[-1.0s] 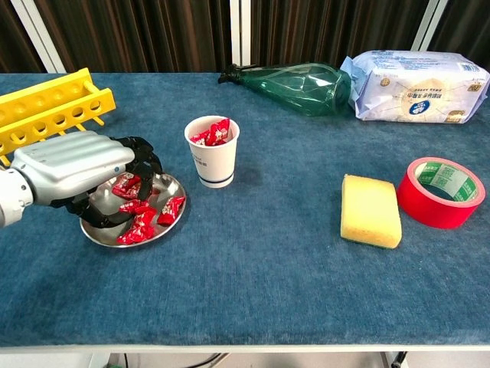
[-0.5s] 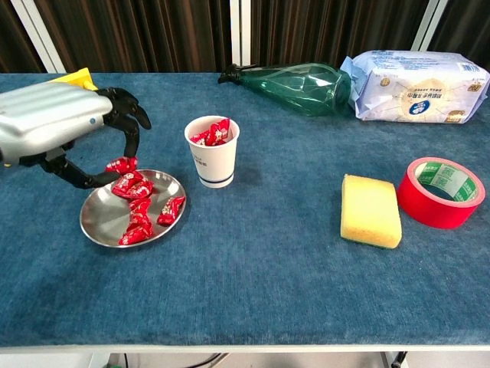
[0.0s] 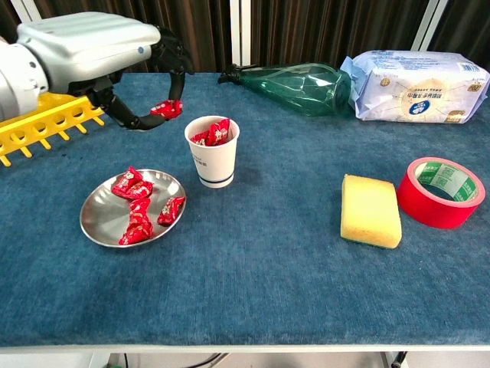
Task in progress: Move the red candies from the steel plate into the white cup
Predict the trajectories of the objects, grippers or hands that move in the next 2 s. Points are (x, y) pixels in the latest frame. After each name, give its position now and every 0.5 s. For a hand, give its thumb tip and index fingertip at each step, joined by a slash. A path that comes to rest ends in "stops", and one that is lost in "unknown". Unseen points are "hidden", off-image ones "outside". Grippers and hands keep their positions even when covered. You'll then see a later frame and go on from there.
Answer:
red wrapped candy: (167, 110) (195, 116) (201, 119) (200, 123) (199, 124)
five-fingered robot hand: (161, 120)/(175, 99) (190, 124)/(201, 107) (194, 127)/(206, 110) (193, 120)/(214, 96) (147, 112)/(173, 82)

